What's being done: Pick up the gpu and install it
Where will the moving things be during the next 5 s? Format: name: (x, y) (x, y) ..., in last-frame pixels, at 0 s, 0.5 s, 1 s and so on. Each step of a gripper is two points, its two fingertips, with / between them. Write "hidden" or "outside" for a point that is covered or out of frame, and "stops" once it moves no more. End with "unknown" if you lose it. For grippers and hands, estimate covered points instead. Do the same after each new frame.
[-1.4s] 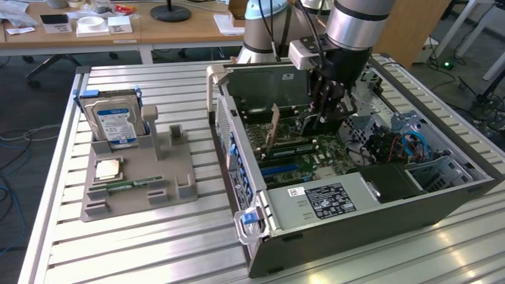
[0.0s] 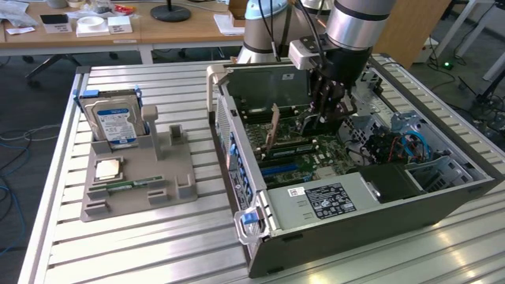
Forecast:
gripper: (314, 121)/(318, 127) (314, 121)/(318, 127) (314, 121)/(318, 127) (314, 121)/(318, 127) (314, 121)/(317, 127) (314, 122)/(317, 128) (312, 122)/(315, 128) (312, 124)/(315, 130) (312, 126)/(315, 132) (311, 127)/(314, 133) (308, 129)/(311, 135)

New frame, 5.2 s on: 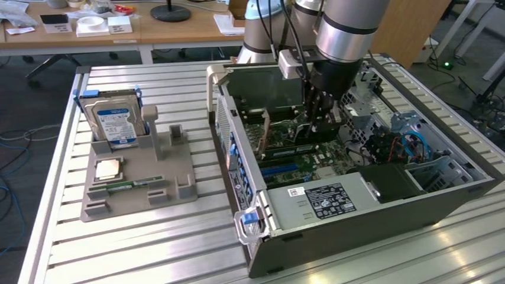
black graphics card with metal bracket: (301, 133) (300, 134) (300, 135) (300, 136) (299, 137) (298, 137) (298, 137) (298, 138) (297, 139) stops

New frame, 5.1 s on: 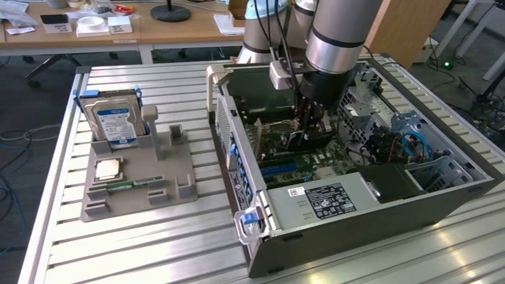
black graphics card with metal bracket: (294, 141) (293, 142) (293, 143) (292, 145) (291, 147) (289, 148) (288, 149) (288, 150) stops
gripper: (301, 137)/(303, 144) (301, 138)/(303, 144) (300, 139)/(303, 145) (300, 142)/(303, 148) (299, 144)/(302, 150) (297, 145)/(300, 152) (296, 147)/(298, 153) (295, 147)/(297, 153) stops

